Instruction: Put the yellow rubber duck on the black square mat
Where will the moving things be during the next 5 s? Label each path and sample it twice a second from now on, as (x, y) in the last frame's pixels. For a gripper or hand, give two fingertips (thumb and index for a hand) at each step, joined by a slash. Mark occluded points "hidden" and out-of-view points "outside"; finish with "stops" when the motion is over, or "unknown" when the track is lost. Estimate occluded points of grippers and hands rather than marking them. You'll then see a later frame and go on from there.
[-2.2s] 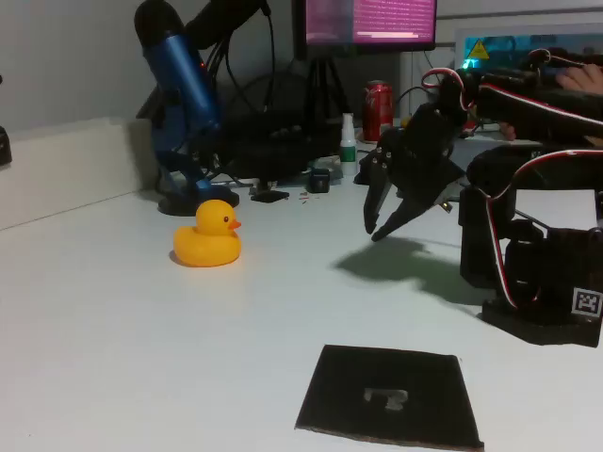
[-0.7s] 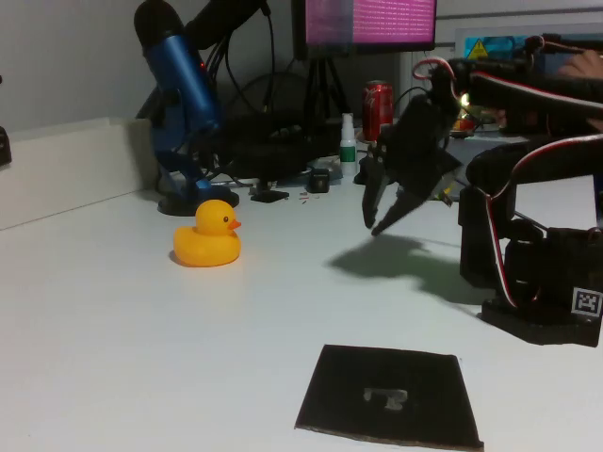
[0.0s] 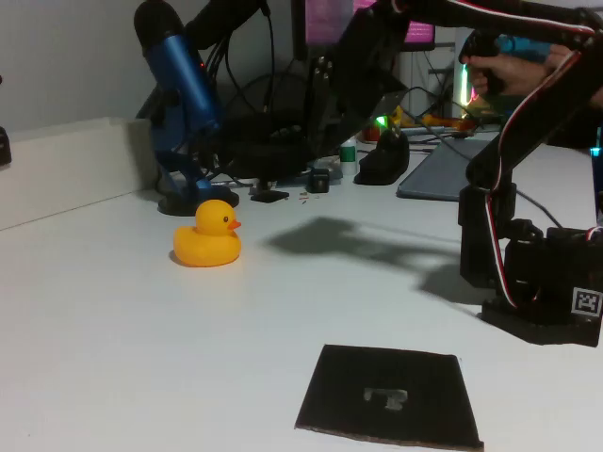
human hand on the left: (470, 61)/(464, 59) (458, 61)/(450, 52) (451, 60)/(437, 50) (446, 61)/(424, 53) (429, 65)/(415, 49) (425, 77)/(408, 63) (425, 92)/(403, 81) (422, 103)/(398, 94) (426, 105)/(404, 93) stops
human hand on the right: (573, 45)/(552, 51) (585, 29)/(559, 39) (588, 17)/(558, 30) (577, 14)/(546, 27) (563, 12)/(533, 29) (550, 14)/(523, 33) (542, 16)/(517, 36) (539, 17)/(516, 37) stops
gripper: (313, 158)/(312, 157) (280, 135)/(279, 134) (271, 137)/(252, 119) (264, 153)/(236, 130) (242, 139)/(215, 115) (234, 162)/(208, 139) (239, 194)/(211, 176) (223, 216)/(191, 199) (232, 226)/(200, 211) (237, 223)/(206, 208) (241, 225)/(211, 211)

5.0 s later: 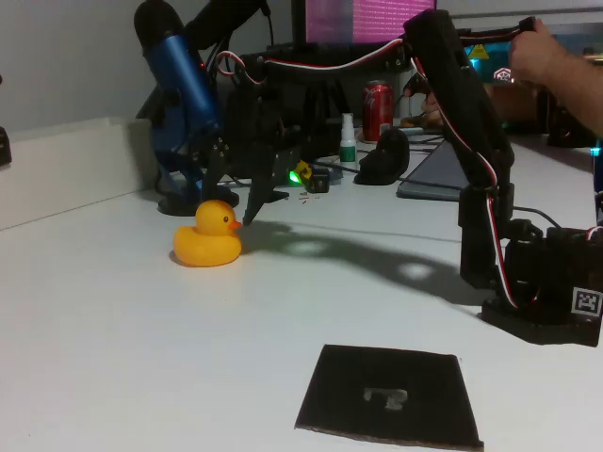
yellow rubber duck: (207, 235) (207, 235) (209, 236) (209, 236) (209, 236) (208, 219) (195, 134) (185, 88) (282, 157) (362, 265) (412, 312)
human hand on the left: (427, 105)/(406, 93) (426, 105)/(407, 94) (422, 107)/(405, 94) (422, 107)/(409, 96) (423, 102)/(414, 94) (434, 80)/(423, 76) (462, 52)/(453, 46) (485, 40)/(481, 34) (508, 46)/(502, 42) (523, 68)/(514, 66) outside
human hand on the right: (537, 20)/(514, 39) (538, 22)/(514, 40) (537, 23)/(514, 40) (539, 27)/(515, 42) (541, 46)/(516, 57) (549, 109)/(519, 113) (556, 116)/(530, 120) (560, 119)/(534, 122) (569, 121)/(542, 125) (571, 121)/(543, 127) (574, 121)/(534, 131)
gripper: (241, 225)/(211, 211) (241, 225)/(211, 211) (240, 233)/(209, 219) (239, 232)/(211, 219) (240, 233)/(217, 222) (238, 225)/(215, 214) (230, 124)/(208, 104) (216, 94)/(182, 68) (321, 144)/(281, 131) (383, 222)/(348, 233) (416, 264)/(391, 289)

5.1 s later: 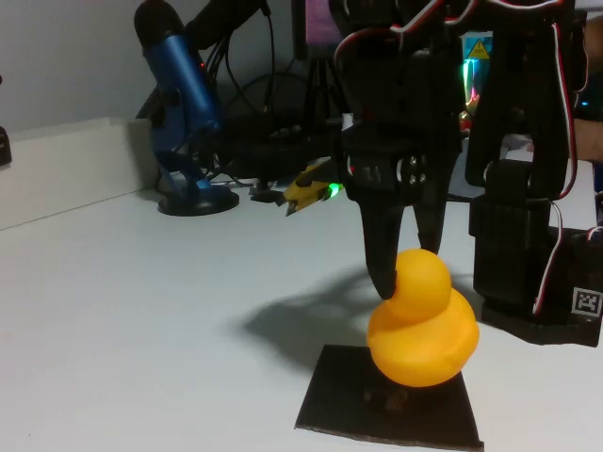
yellow rubber duck: (422, 322) (406, 337) (390, 352) stops
human hand on the left: outside outside outside outside (498, 51)/(490, 48) (489, 41)/(479, 34) (479, 37)/(470, 27) (483, 71)/(476, 65) (483, 106)/(479, 107) outside outside
human hand on the right: (575, 121)/(532, 132) (574, 122)/(531, 132) (573, 122)/(530, 132) (573, 122)/(529, 132) (571, 122)/(536, 127) (566, 121)/(537, 125) (562, 120)/(537, 125) (562, 121)/(536, 129) (557, 131)/(529, 143) (556, 137)/(529, 147) (556, 137)/(529, 147)
gripper: (425, 267)/(403, 293) (403, 288)/(377, 313) (397, 294)/(370, 319) (394, 286)/(353, 321) (397, 224)/(353, 239) (318, 124)/(275, 108) (309, 95)/(301, 89) (325, 153)/(322, 150) (345, 213)/(344, 210) (339, 234)/(337, 232) (340, 235)/(338, 233)

